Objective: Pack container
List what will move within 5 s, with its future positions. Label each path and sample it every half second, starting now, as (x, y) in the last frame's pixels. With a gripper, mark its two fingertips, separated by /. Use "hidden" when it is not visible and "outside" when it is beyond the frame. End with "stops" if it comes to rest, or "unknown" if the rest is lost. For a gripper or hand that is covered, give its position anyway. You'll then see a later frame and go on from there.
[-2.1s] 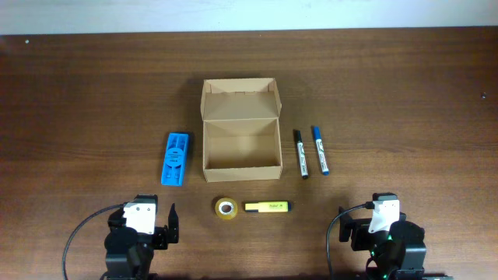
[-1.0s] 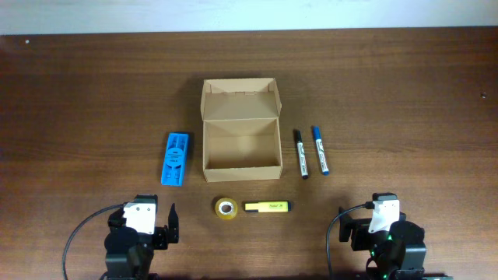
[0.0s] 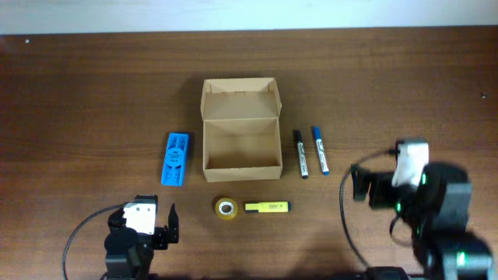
blue-capped marker: (321, 150) (321, 150) (321, 150) (321, 150) (320, 150) (320, 149) (308, 141) (274, 128) (233, 159) stops
robot's right gripper: (353, 166)/(395, 164) (333, 124)/(370, 128) (314, 141)/(347, 142) (314, 147)/(337, 145) (313, 148)/(329, 147) (317, 150)/(320, 149) (320, 135)/(324, 135) (264, 128)/(269, 124) (239, 136)/(244, 128) (289, 123)/(326, 112) (295, 155)/(328, 153)

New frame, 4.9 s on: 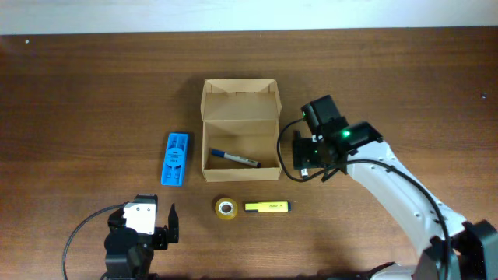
black-capped marker: (301, 154) (301, 154) (301, 154) hidden hidden hidden (239, 155) stops
robot's right gripper: (299, 156)/(333, 154) (293, 161)/(316, 160) (303, 160)/(303, 160) (307, 155)/(307, 155) (269, 137)/(270, 136) (241, 153)/(243, 150) (231, 163)/(251, 138) (271, 184)/(297, 147) (280, 243)/(291, 201) (265, 241)/(273, 203) (267, 221)/(278, 186)

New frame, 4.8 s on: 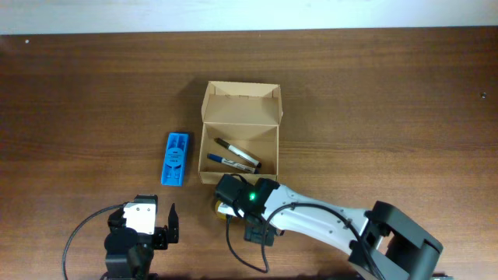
yellow highlighter: hidden (268, 207) (268, 207) (267, 213) (261, 214) hidden hidden hidden hidden hidden (244, 141)
robot's right gripper: (261, 233)/(269, 196) (268, 219)/(280, 186) (264, 222)/(274, 195) (261, 221)/(264, 210) (261, 229)/(264, 220) (229, 195)/(235, 186) (233, 140)/(238, 132) (237, 149)/(241, 141) (233, 151)/(240, 136) (239, 137)/(266, 100) (342, 180)/(391, 157)

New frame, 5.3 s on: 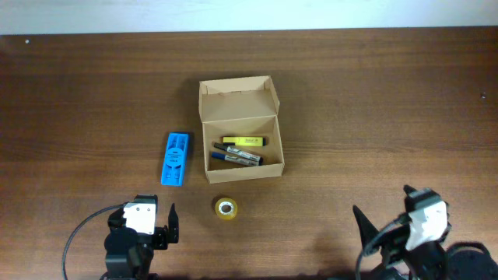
robot's left gripper: (132, 205)/(173, 207) (132, 205)/(173, 207) (128, 191)/(171, 194) (150, 148)/(187, 151) (160, 162)/(193, 162) (155, 160)/(188, 161) (158, 162)/(189, 164) (167, 162)/(190, 166) (169, 163)/(188, 165) (169, 153)/(188, 155) (170, 153)/(188, 155)

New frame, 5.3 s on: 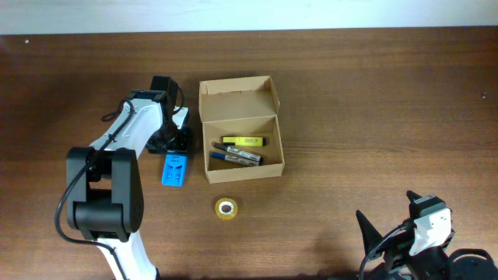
blue plastic eraser: (177, 159) (177, 159) (177, 159) (177, 160) (177, 157) (173, 143) (192, 134) (230, 145) (236, 141) (236, 134) (240, 140)
robot's left gripper: (169, 153)/(189, 155) (170, 153)/(191, 155) (170, 154)/(190, 156) (173, 156)/(187, 157) (172, 153)/(187, 154) (167, 138)/(182, 139) (182, 124)/(198, 128) (232, 132)/(245, 143) (232, 136)/(244, 147) (229, 118)/(242, 130) (237, 128)/(248, 139)

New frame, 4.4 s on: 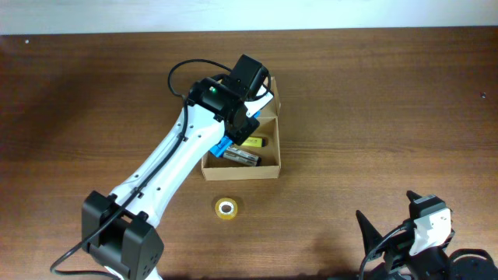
blue plastic eraser: (235, 133) (239, 139) (243, 143) (248, 148) (250, 150) hidden hidden (249, 150) stops
robot's left gripper: (230, 118)/(242, 130) (236, 126)/(247, 137) (238, 129)/(249, 140) (245, 133)/(257, 148) (245, 133)/(259, 150) (211, 140)/(242, 150) (227, 200)/(262, 201) (216, 235)/(247, 204) (207, 242)/(228, 206) (215, 235)/(230, 202) (220, 239)/(233, 208)

